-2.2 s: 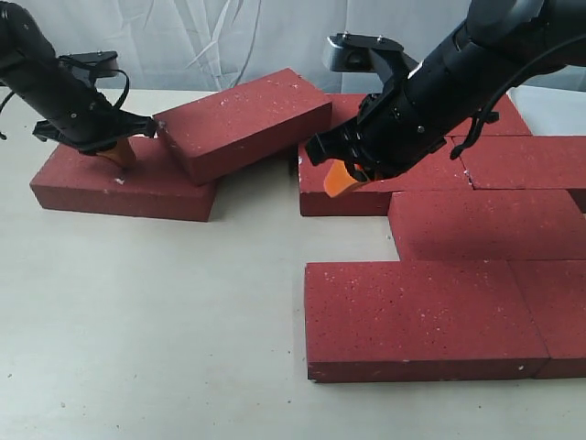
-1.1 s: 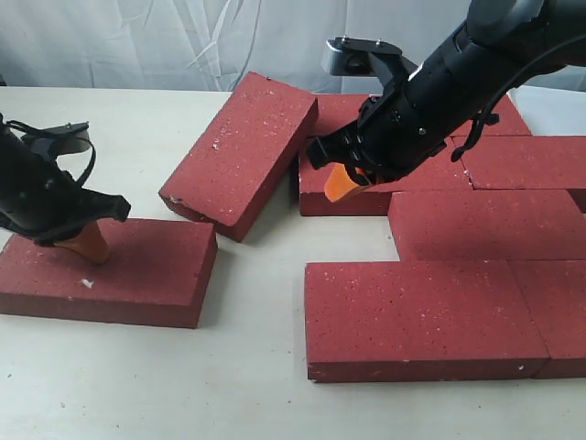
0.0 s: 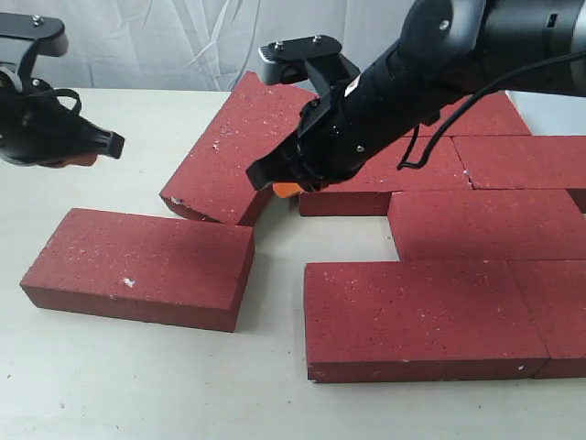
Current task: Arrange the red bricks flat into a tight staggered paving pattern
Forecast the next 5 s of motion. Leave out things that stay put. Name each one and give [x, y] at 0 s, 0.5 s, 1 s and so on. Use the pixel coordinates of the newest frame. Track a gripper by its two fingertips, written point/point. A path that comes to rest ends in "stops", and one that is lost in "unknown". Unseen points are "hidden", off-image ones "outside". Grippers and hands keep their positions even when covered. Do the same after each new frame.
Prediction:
red brick with white spot: [139, 267] [139, 267] [139, 267] [139, 267] [139, 267] [139, 267] [139, 267] [139, 267] [166, 257] [199, 246] [205, 244]
red brick with chipped corner: [240, 154] [240, 154] [240, 154] [236, 153] [228, 152] [221, 150] [218, 149] [218, 149] [224, 145] [231, 139] [235, 136]
robot's left gripper: [97, 160]/[98, 160] [88, 142]/[89, 143] [95, 126]/[95, 126] [97, 117]/[98, 117] [98, 116]/[99, 116] [89, 107]/[90, 107] [12, 134]/[12, 134] [20, 214]/[20, 213] [80, 243]/[80, 242] [120, 237]/[120, 237] [128, 232]/[128, 232]
robot's right gripper: [277, 192]/[277, 192] [267, 201]/[267, 201] [266, 216]/[266, 216] [212, 200]/[212, 200] [201, 205]/[201, 205] [189, 206]/[189, 206] [174, 257]/[174, 257] [180, 273]/[180, 273] [218, 260]/[218, 260] [249, 256]/[249, 256] [257, 249]/[257, 249]

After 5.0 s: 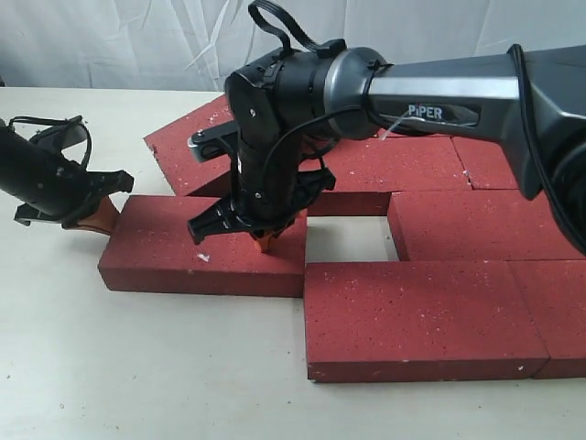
red brick with white spot: [205, 244] [204, 244] [203, 245] [203, 245] [203, 244] [203, 244] [205, 243] [217, 242] [233, 242] [245, 240] [270, 240]
robot's left gripper: [128, 232]/[128, 232] [104, 229]/[105, 229] [95, 243]/[95, 243] [116, 242]/[116, 242] [116, 239]/[116, 239] [99, 247]/[99, 247] [105, 244]/[105, 244] [116, 237]/[116, 237] [143, 248]/[144, 248] [149, 246]/[149, 246] [176, 249]/[176, 249]
robot's right gripper: [257, 249]/[257, 249] [232, 237]/[232, 237] [242, 286]/[242, 286] [240, 291]/[240, 291] [242, 283]/[242, 283] [254, 310]/[254, 310] [260, 295]/[260, 295] [255, 295]/[255, 295] [239, 277]/[239, 277] [351, 189]/[351, 189] [410, 159]/[410, 159]

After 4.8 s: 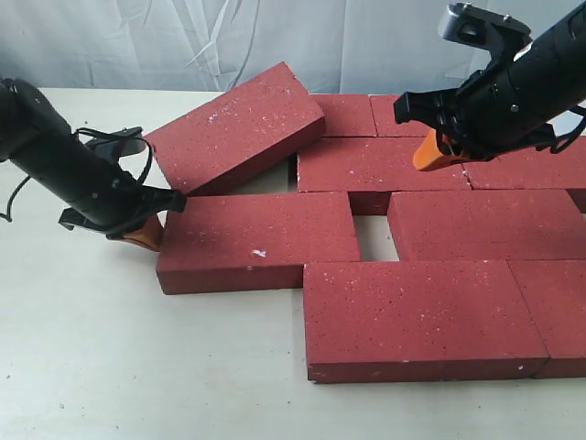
red brick with white spot: [259, 241] [286, 239] [305, 238] stops
robot's left gripper: [165, 248]/[166, 248] [192, 245]/[192, 245] [210, 244]/[210, 243] [215, 246]/[216, 246] [215, 246]/[215, 246] [214, 243]/[214, 243] [178, 239]/[178, 239] [139, 151]/[140, 151] [192, 235]/[192, 235] [208, 236]/[208, 236] [197, 242]/[197, 242]
robot's right gripper: [416, 166]/[416, 166] [409, 158]/[409, 158] [408, 158]/[408, 158] [407, 157]/[407, 157] [406, 156]/[406, 156] [406, 156]/[406, 156] [406, 156]/[406, 156] [408, 159]/[408, 159] [405, 173]/[405, 173] stops

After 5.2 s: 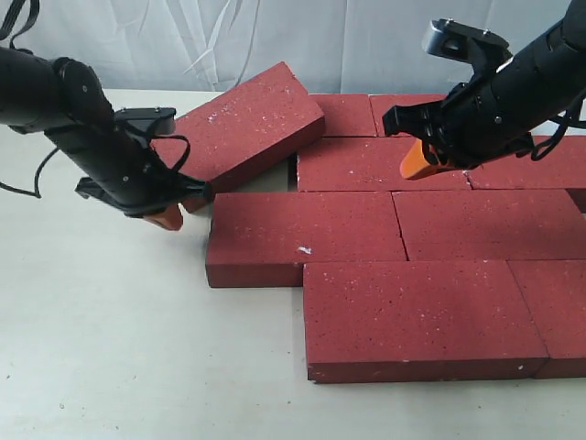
red brick with chipped corner: [235, 136] [235, 136] [235, 136] [235, 136] [236, 132] [234, 126] [225, 126] [216, 125] [205, 129] [193, 134] [183, 137]
robot's left gripper: [180, 224]/[181, 224] [90, 69]/[90, 69] [59, 20]/[59, 20] [56, 18]/[57, 18] [56, 18]/[57, 18] [56, 18]/[57, 18] [56, 18]/[57, 18] [51, 19]/[52, 19] stops
robot's right gripper: [405, 172]/[405, 172] [367, 107]/[367, 107] [328, 94]/[328, 94] [321, 89]/[321, 89] [320, 103]/[320, 103] [319, 132]/[319, 132] [274, 151]/[274, 151] [275, 91]/[275, 91] [288, 68]/[288, 68] [198, 155]/[198, 155] [192, 130]/[192, 130]

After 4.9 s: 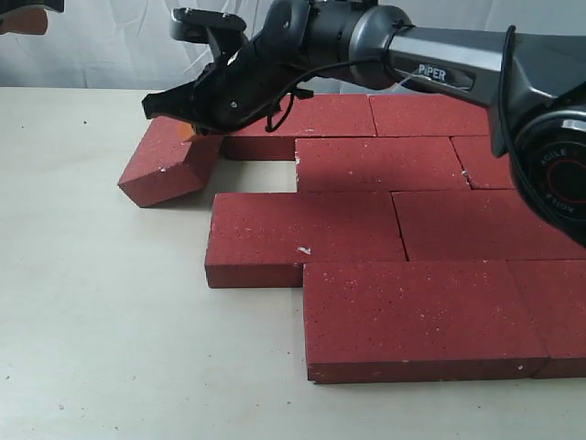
red brick with chipped corner: [183, 137] [183, 137] [161, 140] [156, 141] [146, 145] [131, 150] [131, 150] [125, 151] [116, 152] [107, 149] [106, 148]
robot's left gripper: [48, 20]/[48, 20] [36, 19]/[37, 19] [36, 18]/[36, 18] [32, 18]/[33, 18] [32, 18]/[32, 18] [27, 19]/[28, 19] [15, 19]/[16, 19] [15, 19]/[16, 19] [18, 18]/[19, 18] [19, 17]/[20, 17] outside
robot's right gripper: [181, 138]/[181, 138] [203, 140]/[203, 140] [133, 216]/[133, 216] [167, 129]/[167, 129] [132, 194]/[132, 194] [95, 147]/[95, 147] [114, 182]/[114, 182] [127, 206]/[127, 206] [105, 157]/[105, 157] [71, 153]/[71, 153] [117, 187]/[117, 187]

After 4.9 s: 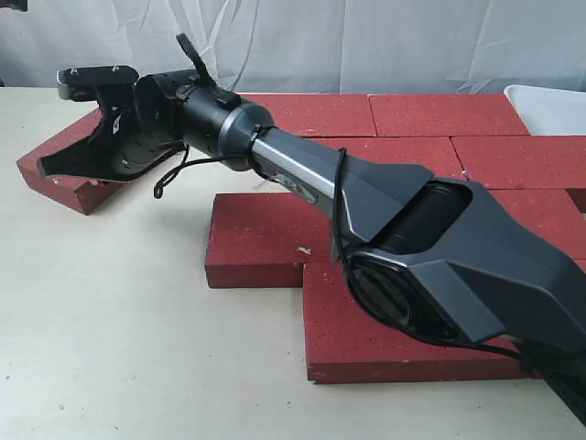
red brick with chipped corner: [106, 148] [106, 148] [106, 148] [106, 148] [96, 162] [78, 185] [62, 203] [54, 206] [54, 206] [53, 205] [50, 198]
robot's left gripper: outside [38, 141]/[39, 141] [84, 130]/[84, 130] [75, 141]/[76, 141] [91, 110]/[91, 110] [96, 164]/[96, 164] [30, 190]/[31, 190] [71, 147]/[72, 147] [61, 175]/[62, 174] [41, 179]/[76, 170] [51, 184]/[86, 182]
robot's right gripper: [94, 180]/[94, 180] [182, 90]/[182, 90] [239, 76]/[239, 76] [400, 147]/[400, 147] [402, 126]/[402, 126] [394, 125]/[394, 125] stops

